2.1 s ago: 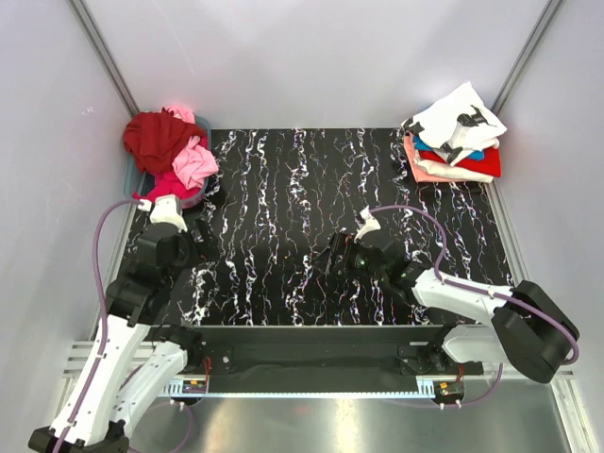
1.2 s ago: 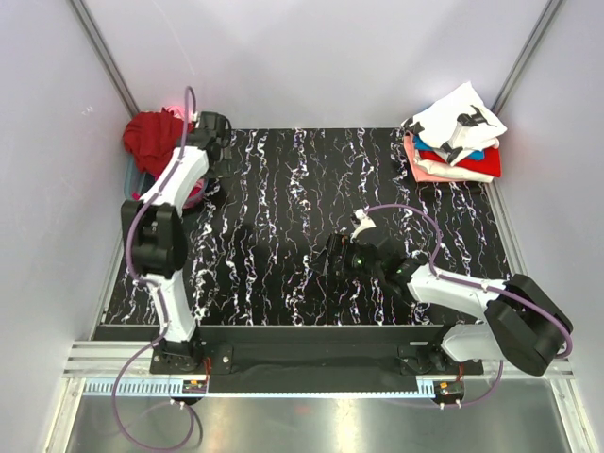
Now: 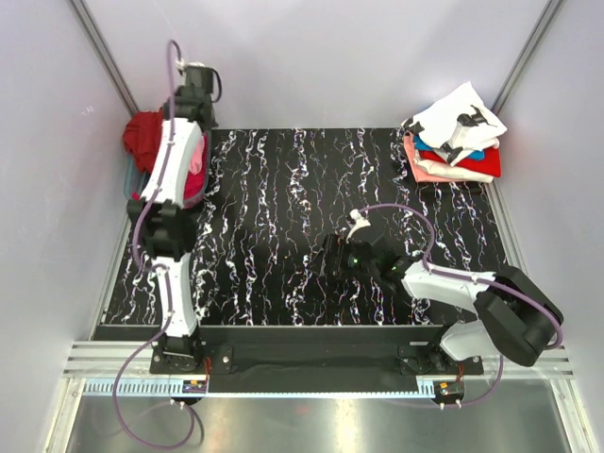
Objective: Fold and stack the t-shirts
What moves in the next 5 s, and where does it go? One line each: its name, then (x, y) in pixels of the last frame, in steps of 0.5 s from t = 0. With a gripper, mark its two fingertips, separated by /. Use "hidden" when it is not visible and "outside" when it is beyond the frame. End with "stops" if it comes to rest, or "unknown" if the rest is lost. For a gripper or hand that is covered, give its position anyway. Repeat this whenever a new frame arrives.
pink t-shirt: (189, 142) (211, 121) (267, 281) (267, 281) (267, 281) (270, 279) (283, 272) (327, 248) (324, 236) (332, 233) (332, 233)
robot's left gripper: (198, 125)/(199, 125) (137, 72)/(159, 74) (221, 237)/(250, 236) (207, 266)/(235, 263) (218, 272)/(244, 270) (247, 290)/(279, 290) (260, 295)/(260, 295) (240, 227)/(240, 227) (197, 204)/(197, 204) (214, 213)/(245, 215) (310, 255)/(327, 266)
robot's right gripper: (308, 267)/(331, 270) (327, 260)/(348, 261) (363, 247)/(385, 250) (313, 290)/(340, 290) (323, 258)/(346, 261) (322, 255)/(334, 257) (349, 229)/(349, 229) (411, 235)/(411, 235) (432, 247)/(432, 247) (431, 256)/(431, 256) (427, 253)/(427, 253)

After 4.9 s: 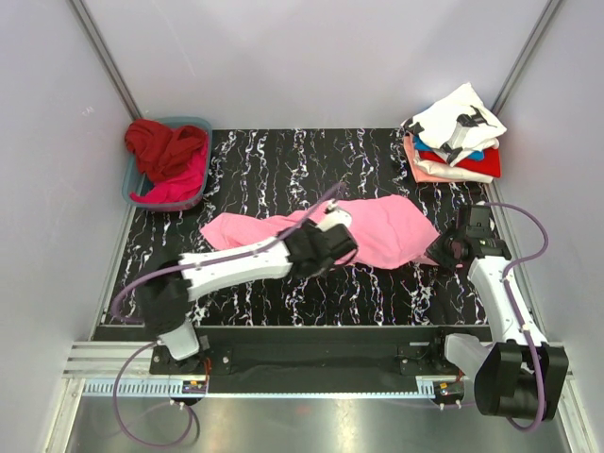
pink t-shirt: (332, 233) (332, 233) (332, 233) (332, 233) (332, 233) (355, 230) (363, 243) (332, 243) (327, 258) stops
robot's left gripper: (299, 248)/(319, 259) (322, 257)/(335, 267) (325, 261)/(334, 267) (327, 258)/(333, 262) (328, 263)/(328, 263) (309, 229)/(309, 229) (202, 196)/(202, 196) (194, 135)/(194, 135) (199, 190)/(229, 185) (212, 223)/(244, 217) (221, 243)/(249, 238)
robot's right gripper: (428, 253)/(428, 253) (426, 253)/(426, 253) (426, 252)/(426, 252) (425, 253)/(425, 253) (425, 253)/(425, 253) (440, 214)/(440, 214) (519, 194)/(519, 194) (473, 126)/(473, 126) (364, 163)/(385, 176) (374, 159)/(397, 171) (375, 174)/(379, 176)

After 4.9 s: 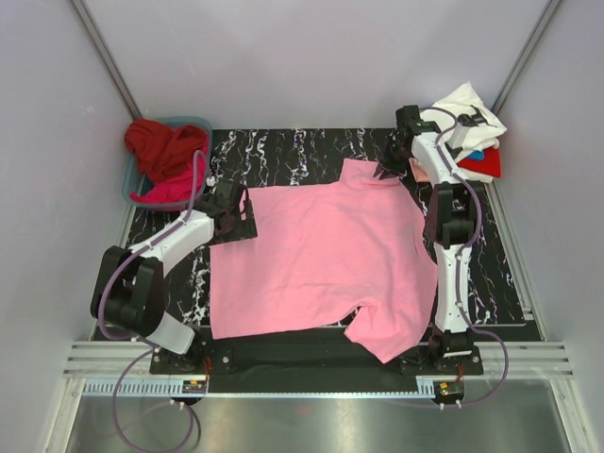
pink t-shirt: (327, 256) (329, 251) (332, 246) (335, 242) (335, 242) (335, 242) (334, 242) (335, 238) stops
robot's left gripper: (221, 241)/(250, 236) (218, 249)/(247, 243) (214, 242)/(244, 237) (217, 247)/(249, 242) (224, 319)/(254, 314) (220, 327)/(249, 319) (235, 315)/(237, 314) (225, 286)/(225, 286) (229, 280)/(229, 280) stops
robot's right gripper: (375, 176)/(380, 178) (376, 173)/(379, 174) (367, 147)/(371, 153) (386, 117)/(402, 137) (372, 223)/(399, 237) (387, 262)/(416, 276) (386, 267)/(417, 281) (375, 301)/(404, 302) (372, 337)/(398, 334) (369, 341)/(392, 342) (376, 334)/(386, 336)

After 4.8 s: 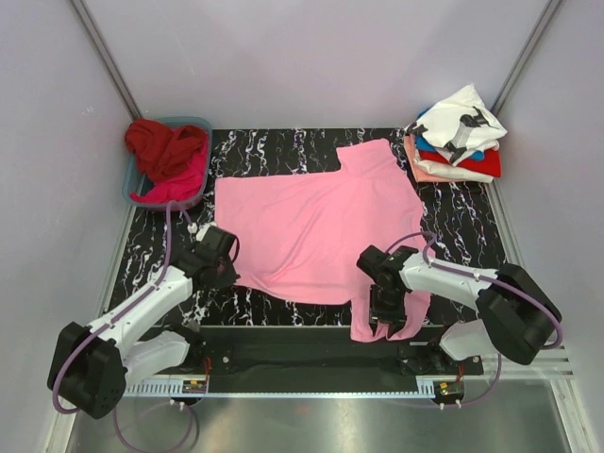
pink t-shirt: (335, 237) (335, 237) (335, 237) (335, 237) (333, 233) (331, 229) (329, 222) (327, 215) stops
robot's left gripper: (231, 280)/(231, 280) (233, 280)/(233, 280) (235, 278)/(235, 278) (236, 277)/(236, 277) (235, 274)/(235, 274) (231, 275)/(231, 275) (229, 257)/(229, 257) (228, 248)/(228, 248) (213, 245)/(242, 240) (204, 278)/(234, 265) (209, 281)/(232, 266)
robot's right gripper: (374, 334)/(387, 336) (369, 332)/(393, 335) (378, 326)/(388, 328) (382, 340)/(382, 340) (376, 303)/(376, 303) (388, 290)/(388, 290) (388, 227)/(388, 227) (389, 196)/(389, 196) (376, 185)/(406, 186) (408, 221)/(436, 237) (410, 243)/(428, 262)

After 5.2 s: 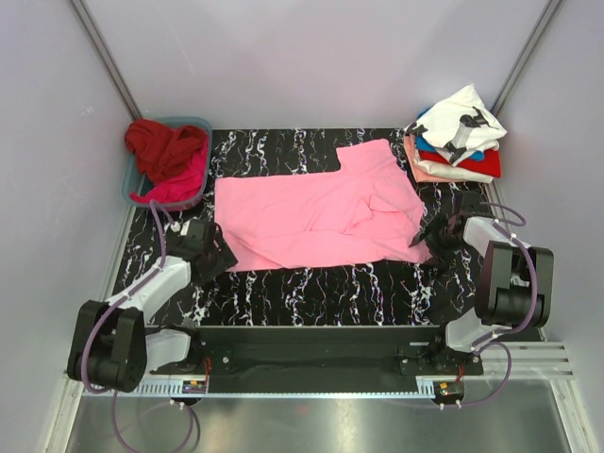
pink t-shirt: (326, 214) (326, 214) (326, 222) (327, 233) (327, 240) (327, 240) (330, 249) (328, 255) stops
robot's left gripper: (212, 276)/(233, 263) (224, 264)/(224, 264) (210, 257)/(210, 257) (208, 273)/(211, 270) (204, 261)/(225, 242) (235, 270)/(258, 257) (235, 270)/(259, 260) (222, 281)/(251, 269) (197, 251)/(230, 244) (195, 249)/(229, 242) (191, 249)/(224, 241)
robot's right gripper: (411, 245)/(426, 261) (421, 253)/(421, 253) (432, 251)/(432, 251) (435, 265)/(438, 271) (420, 228)/(434, 251) (390, 239)/(406, 260) (395, 256)/(411, 281) (412, 226)/(433, 249) (402, 162)/(425, 179) (385, 173)/(407, 183) (395, 179)/(395, 179)

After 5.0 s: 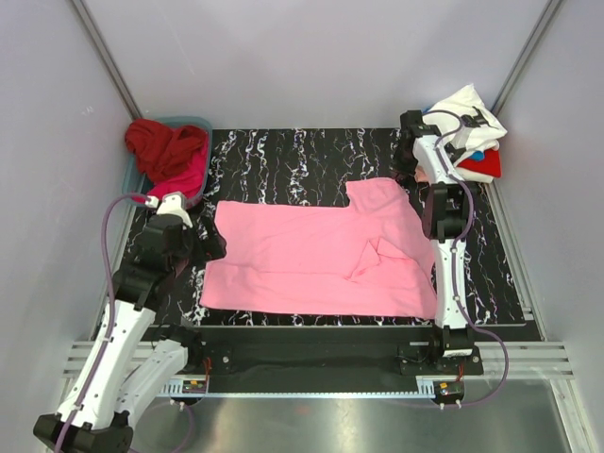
pink t-shirt: (327, 256) (327, 256) (324, 258) (323, 258) (321, 258) (318, 256) (321, 254) (318, 261) (318, 271) stops
robot's left gripper: (191, 249)/(224, 241) (215, 213)/(240, 207) (223, 204)/(243, 199) (218, 207)/(238, 202) (217, 205)/(236, 200) (227, 202)/(228, 202) (226, 204)/(226, 204) (219, 219)/(219, 219) (216, 238)/(216, 238) (199, 260)/(223, 252) (203, 256)/(227, 247)
robot's right gripper: (395, 180)/(395, 180) (404, 174)/(404, 174) (398, 192)/(398, 192) (397, 190)/(397, 190) (395, 197)/(395, 197) (395, 197)/(395, 197) (396, 177)/(396, 177) (405, 206)/(405, 206) (420, 230)/(420, 230) (411, 246)/(434, 264) (390, 256)/(407, 279)

